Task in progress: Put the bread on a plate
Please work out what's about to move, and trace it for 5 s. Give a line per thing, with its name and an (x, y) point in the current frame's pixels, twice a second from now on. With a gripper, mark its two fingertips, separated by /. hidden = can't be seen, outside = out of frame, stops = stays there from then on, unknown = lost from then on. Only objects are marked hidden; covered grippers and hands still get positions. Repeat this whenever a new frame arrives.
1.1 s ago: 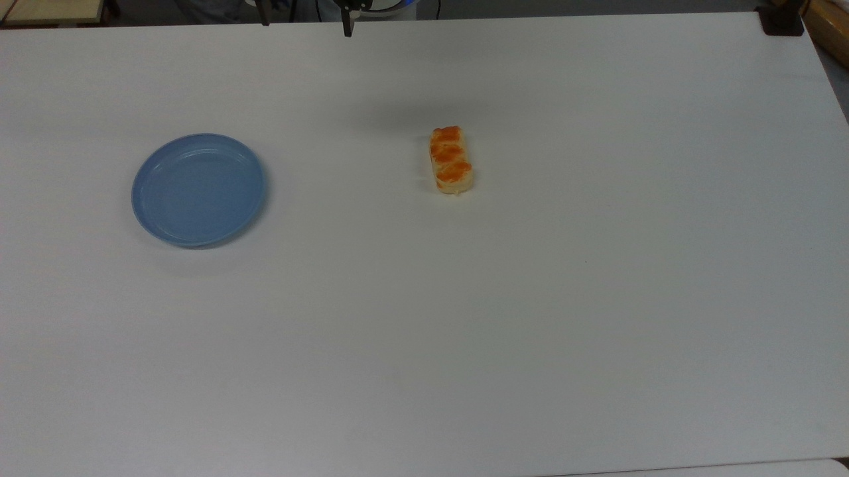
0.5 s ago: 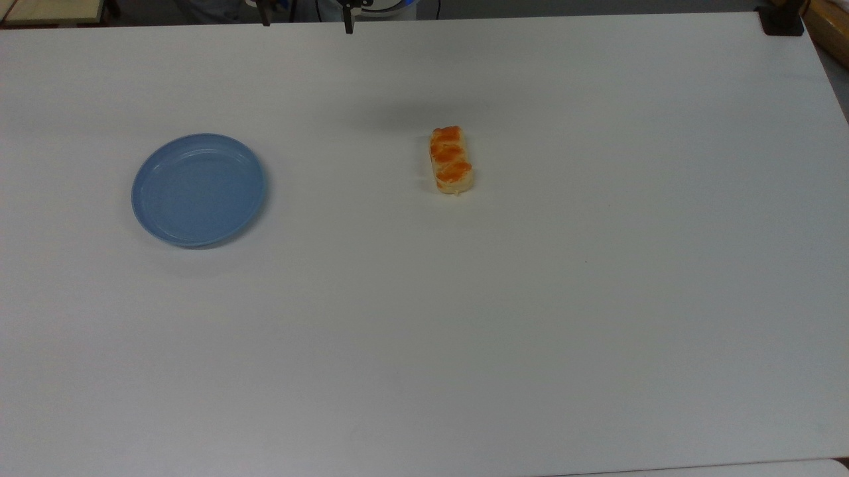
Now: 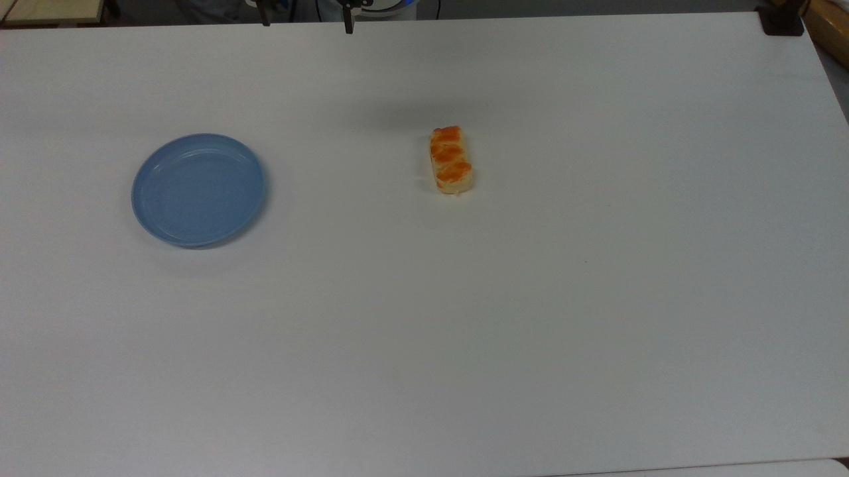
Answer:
golden bread loaf: (451, 160) (451, 160) (451, 160) (451, 160) (451, 160) (454, 160) (458, 158) (436, 136) (324, 116) (225, 139) (193, 178)
black two-finger gripper: (267, 25)/(349, 33) (282, 30)/(366, 35) (342, 61)/(420, 60) (403, 115)/(470, 111) (420, 154)/(479, 149) (433, 162)/(475, 158) (442, 158)/(474, 155) (420, 135)/(452, 134) (308, 109)/(338, 113) (209, 130)/(237, 138) (176, 172)/(209, 181)

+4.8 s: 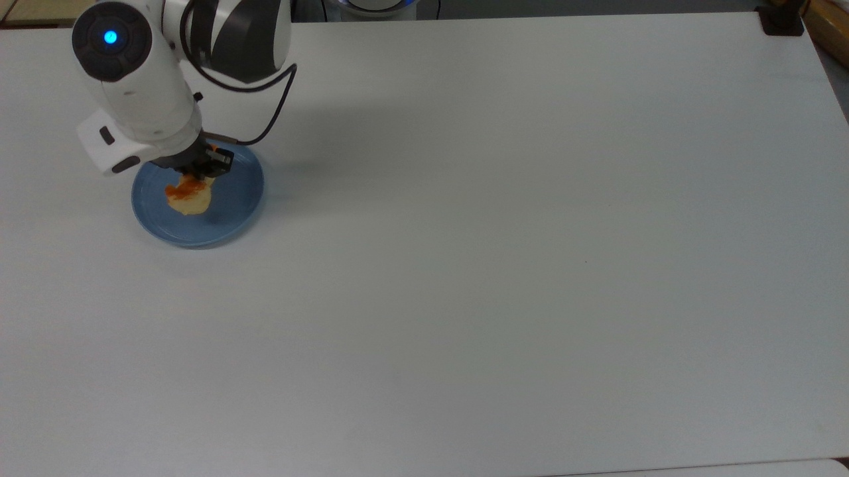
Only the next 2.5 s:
golden bread loaf: (195, 178) (189, 180) (180, 182) stops
black two-finger gripper: (180, 171)/(207, 179) (166, 173)/(213, 187) (143, 166)/(207, 186) (158, 108)/(235, 129) (242, 57)/(325, 73) (267, 58)/(349, 74)

